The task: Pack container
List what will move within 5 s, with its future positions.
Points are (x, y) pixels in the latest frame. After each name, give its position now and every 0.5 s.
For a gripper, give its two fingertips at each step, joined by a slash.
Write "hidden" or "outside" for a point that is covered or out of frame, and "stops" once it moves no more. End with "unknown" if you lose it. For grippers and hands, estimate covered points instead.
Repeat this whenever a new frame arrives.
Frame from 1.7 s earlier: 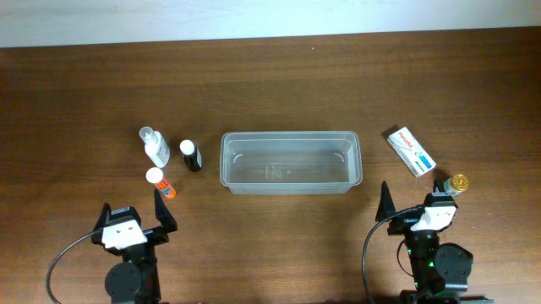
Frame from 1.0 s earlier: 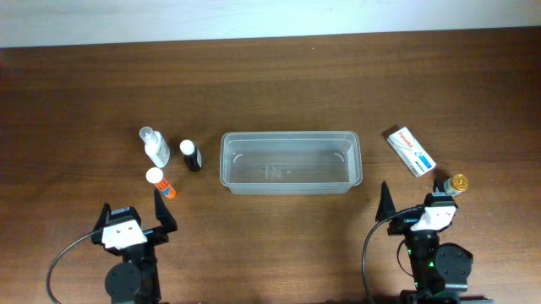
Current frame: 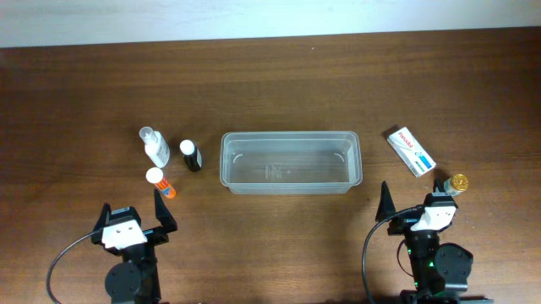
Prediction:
robot's left gripper: (109, 204)/(154, 191) (109, 204)/(154, 191) (109, 204)/(154, 191) (109, 204)/(154, 191) (109, 204)/(154, 191) (82, 203)/(130, 183) (1, 190)/(67, 160) (1, 45)/(82, 50) (69, 49)/(128, 59) (103, 104)/(151, 109) (124, 128)/(166, 130)

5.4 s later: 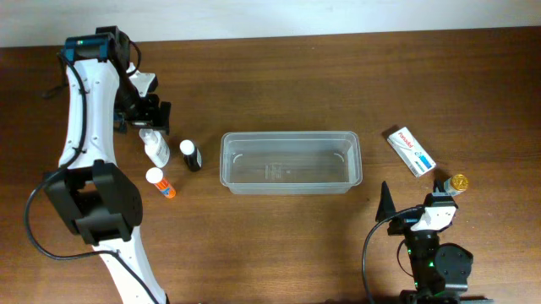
white spray bottle: (155, 148) (155, 148) (155, 148) (155, 148) (149, 124) (154, 97) (208, 69) (250, 105) (244, 137) (240, 152) (240, 155)
robot's left gripper: (130, 132)/(168, 132) (133, 131)/(165, 132) (138, 143)/(170, 143) (147, 145)/(165, 145) (151, 145)/(160, 145) (130, 77)/(141, 79) (214, 66)/(222, 74) (237, 101)/(248, 106) (235, 140)/(247, 141) stops

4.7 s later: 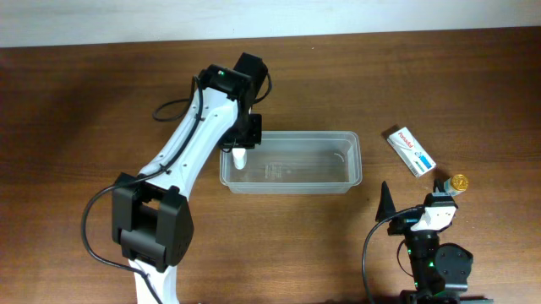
dark bottle with white cap: hidden hidden hidden hidden hidden hidden hidden (191, 156) (192, 156) (192, 156) (191, 145)
robot's left gripper: (235, 146)/(246, 147) (236, 151)/(247, 151) (236, 152)/(247, 152) (235, 152)/(248, 152) (232, 152)/(251, 152) (221, 110)/(250, 111) (149, 106)/(195, 98) (173, 136)/(203, 130) (178, 153)/(207, 148) (187, 153)/(200, 152) (188, 152)/(197, 151)

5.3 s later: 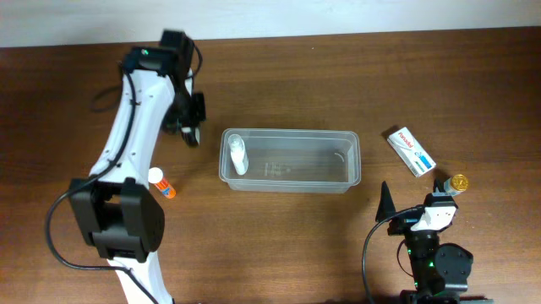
dark bottle with white cap: (189, 131) (211, 98) (243, 113) (257, 137) (260, 146) (260, 149) (260, 152) stops
robot's left gripper: (183, 129)/(193, 128) (198, 86)/(209, 86) (251, 105)/(263, 106) (254, 134)/(264, 135) (258, 144)/(268, 145) (258, 144)/(268, 145) (257, 148)/(266, 149) (258, 152)/(267, 153) (254, 150)/(272, 152) (259, 130)/(281, 132) (199, 109)/(243, 111)

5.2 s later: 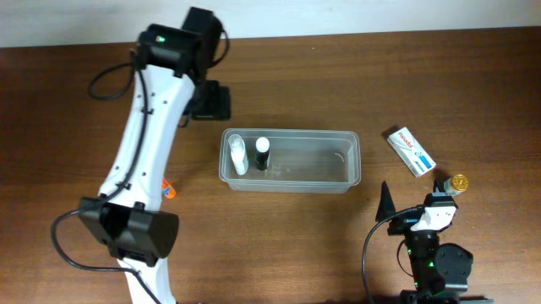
orange tube with white cap: (161, 183) (161, 183) (161, 183) (161, 183) (161, 183) (161, 183) (161, 184) (161, 184) (158, 162) (197, 143) (244, 145)
robot's left gripper: (170, 117)/(216, 117) (147, 121)/(193, 120) (143, 158)/(187, 156) (140, 183)/(181, 179) (152, 183)/(174, 180) (152, 189)/(174, 186) (151, 190)/(172, 187) (156, 187)/(167, 186) (149, 173)/(160, 171) (186, 156)/(197, 153) (231, 152)/(243, 152)

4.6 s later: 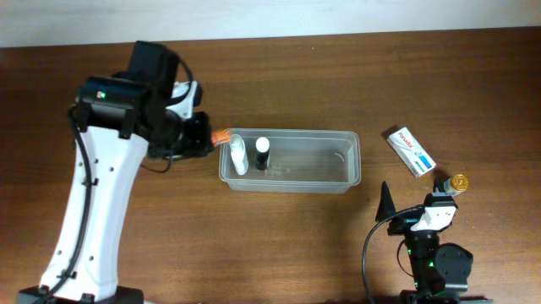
orange tube with white cap: (211, 139) (253, 147) hidden hidden hidden hidden hidden hidden hidden hidden hidden
robot's left gripper: (199, 149)/(211, 148) (240, 155)/(251, 156) (234, 163)/(246, 165) (237, 164)/(248, 167) (242, 168)/(252, 173) (242, 168)/(252, 173) (248, 169)/(257, 174) (248, 170)/(257, 176) (246, 175)/(255, 181) (244, 174)/(256, 183) (240, 171)/(260, 185)

